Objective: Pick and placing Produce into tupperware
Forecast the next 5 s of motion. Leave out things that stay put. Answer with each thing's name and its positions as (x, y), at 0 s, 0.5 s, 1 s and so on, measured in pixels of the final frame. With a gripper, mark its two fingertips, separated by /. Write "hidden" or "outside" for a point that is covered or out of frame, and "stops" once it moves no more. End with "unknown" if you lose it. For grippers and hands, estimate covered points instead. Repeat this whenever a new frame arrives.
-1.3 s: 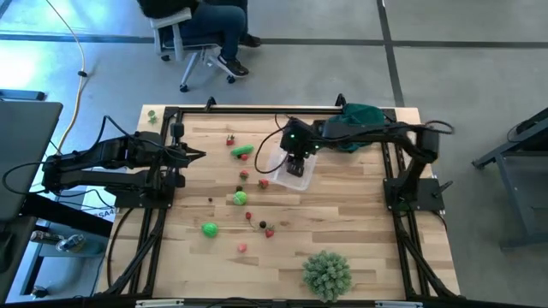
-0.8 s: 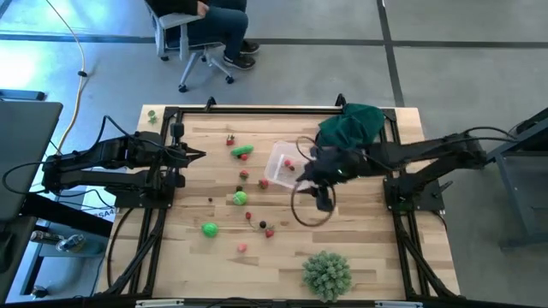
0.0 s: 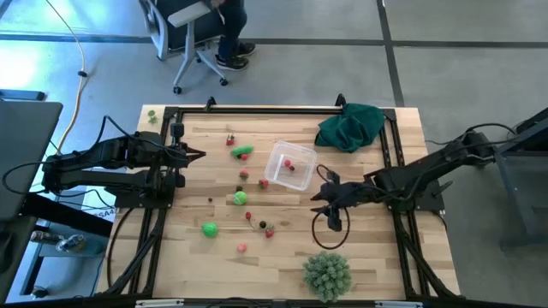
robot's right gripper: (311, 210)/(311, 201) (296, 216)/(294, 207) (279, 228)/(276, 219) (283, 229)/(282, 220) (282, 229)/(284, 221) (277, 230)/(282, 225) (272, 235)/(277, 229) (270, 232)/(274, 226) (270, 232)/(274, 226) (268, 234)/(271, 227) (267, 237)/(269, 229)

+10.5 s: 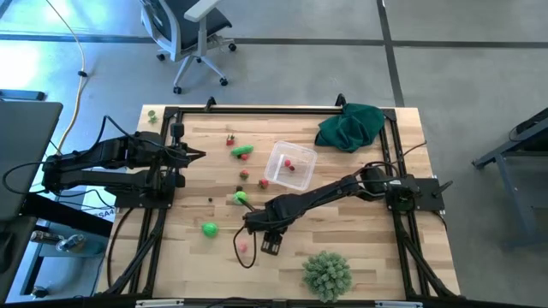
robot's right gripper: (273, 238)/(276, 230) (275, 236)/(278, 227) (273, 241)/(278, 228) (272, 241)/(276, 229) (273, 240)/(276, 229) (273, 238)/(275, 230) (275, 240)/(276, 232) (276, 216)/(278, 208) (283, 167)/(286, 159) (285, 165)/(287, 159) (284, 174)/(287, 169)

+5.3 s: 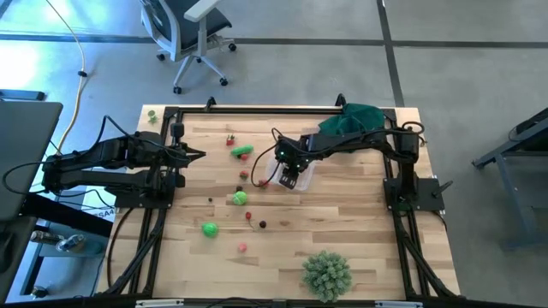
robot's right gripper: (286, 177)/(289, 171) (286, 177)/(289, 171) (286, 178)/(289, 170) (290, 171)/(294, 163) (298, 162)/(302, 152) (310, 155)/(313, 148) (321, 157)/(323, 151) (333, 170)/(334, 165) (334, 172)/(334, 170) stops

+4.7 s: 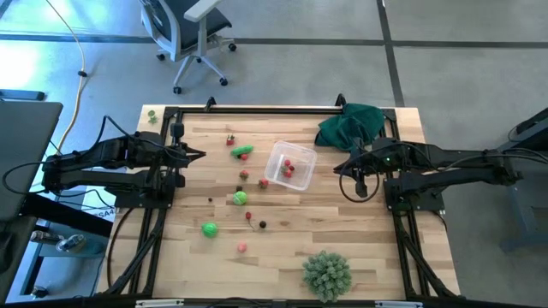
robot's left gripper: (206, 153)/(206, 154) (208, 152)/(208, 153) (209, 162)/(209, 163) (225, 181)/(225, 182) (233, 185)/(233, 186) (240, 183)/(237, 187) (244, 188)/(235, 196) (247, 192)/(236, 199) (248, 193)/(238, 200) (247, 191)/(235, 200) (245, 196)/(230, 203)

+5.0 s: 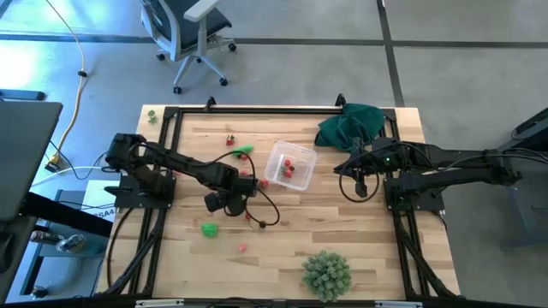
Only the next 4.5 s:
light green toy cabbage: hidden hidden hidden hidden hidden hidden hidden hidden (253, 190) (271, 158)
robot's left gripper: (245, 196)/(230, 203) (247, 197)/(232, 203) (246, 196)/(232, 204) (246, 196)/(232, 205) (246, 196)/(232, 205) (244, 197)/(233, 204) (244, 197)/(234, 204) (247, 196)/(237, 204) (260, 189)/(250, 198) (280, 151)/(273, 164)

